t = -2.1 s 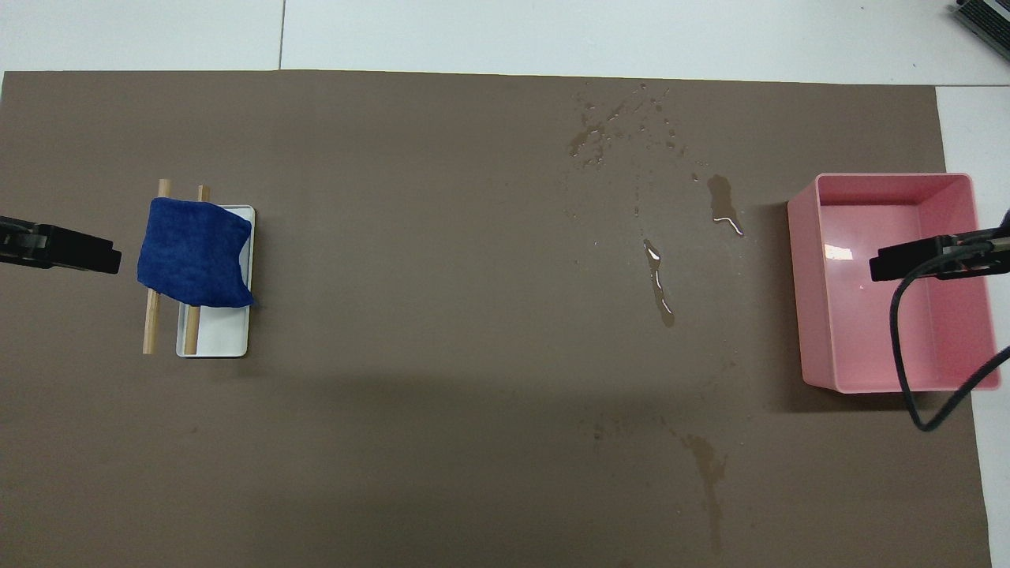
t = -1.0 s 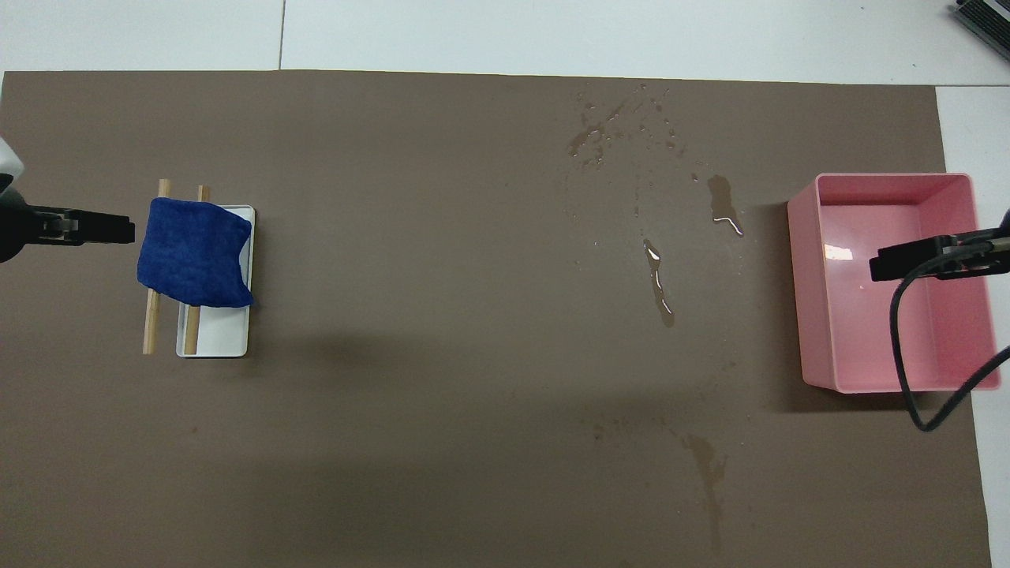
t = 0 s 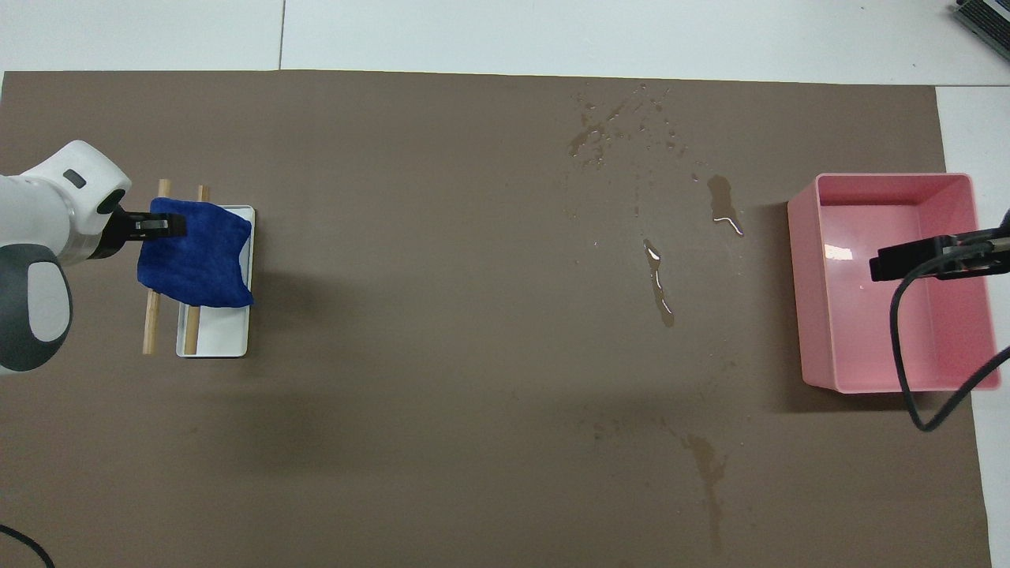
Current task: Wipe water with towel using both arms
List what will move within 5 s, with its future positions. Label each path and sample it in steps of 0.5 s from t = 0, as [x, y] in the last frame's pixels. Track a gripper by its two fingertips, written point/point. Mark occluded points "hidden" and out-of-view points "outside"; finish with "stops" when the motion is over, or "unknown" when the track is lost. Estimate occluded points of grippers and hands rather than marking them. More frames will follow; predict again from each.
blue towel: [194, 252] [195, 251] [195, 245] [193, 237] [390, 257] [492, 210] [558, 224] [602, 255] [606, 254] [609, 255] [614, 275]
robot's left gripper: [178, 225]/[134, 227] [161, 226]/[147, 226] [148, 226]/[143, 226] [194, 217]/[190, 219] [358, 224]/[356, 229] [461, 180]/[463, 186] [537, 193]/[540, 199] [607, 240]/[610, 246] [597, 204]/[600, 210] [597, 214]/[601, 220] [609, 229]/[613, 236]
robot's right gripper: [969, 264]/[878, 271] [969, 264]/[878, 271] [969, 264]/[878, 271] [969, 264]/[878, 272] [921, 265]/[835, 273] [785, 292]/[724, 243] [707, 281]/[676, 206] [631, 249]/[619, 169] [621, 273]/[604, 196] [615, 274]/[598, 221] [612, 258]/[607, 248]

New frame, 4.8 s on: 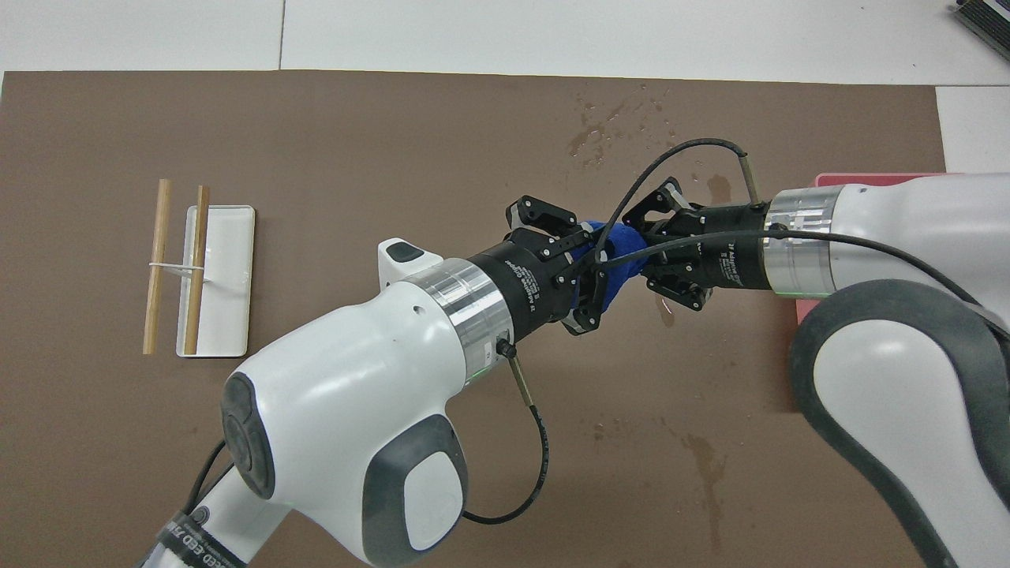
blue towel: [612, 265] [615, 289] [691, 294] [720, 304] [692, 315] [673, 307] [663, 275] [657, 236] [657, 221] [661, 224] [695, 247]
robot's left gripper: [608, 226]/[611, 232] [597, 209]/[617, 249] [485, 126]/[508, 212] [356, 118]/[342, 195] [265, 179]/[200, 213] [182, 230]/[98, 233] [142, 257]/[57, 250] [161, 276]/[78, 268] stops
robot's right gripper: [612, 260]/[603, 238] [626, 277]/[620, 271] [707, 293]/[698, 292] [732, 296]/[724, 297] [702, 315]/[695, 317] [669, 301]/[662, 302] [658, 264]/[651, 266] [654, 222]/[647, 224] [651, 208]/[645, 210] [655, 213]/[648, 215] [702, 237]/[695, 239]

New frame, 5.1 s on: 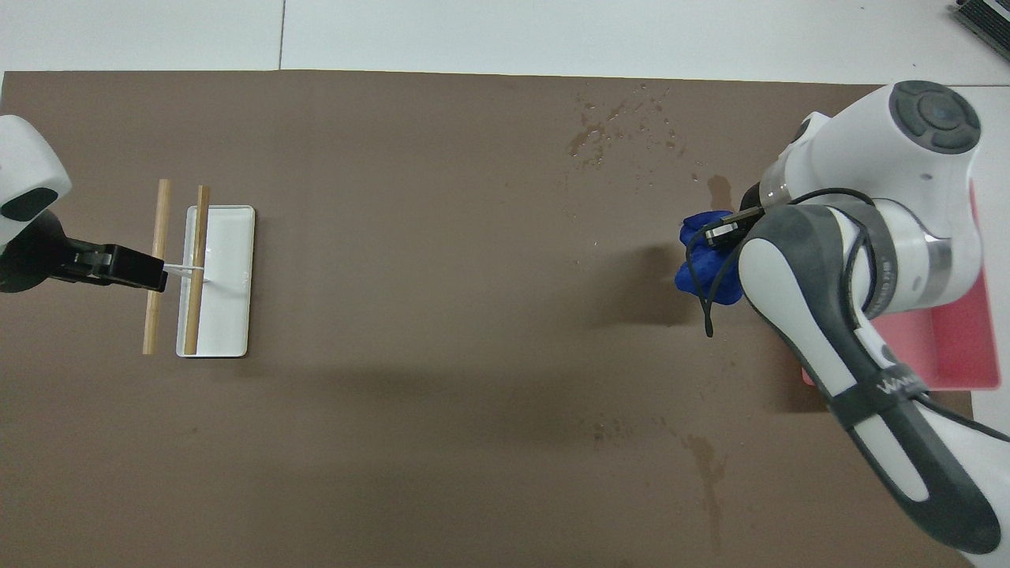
blue towel: [712, 257] [885, 260] [920, 246] [878, 276] [863, 284] stops
robot's right gripper: [723, 243]/[715, 244] [893, 245]/[885, 250] [941, 233]/[934, 239] [925, 245]/[902, 264] [950, 228]/[891, 269] [971, 252]/[896, 289] [952, 270]/[872, 292] [923, 270]/[843, 296] [922, 261]/[842, 287] [915, 256]/[835, 283] [936, 257]/[855, 278]

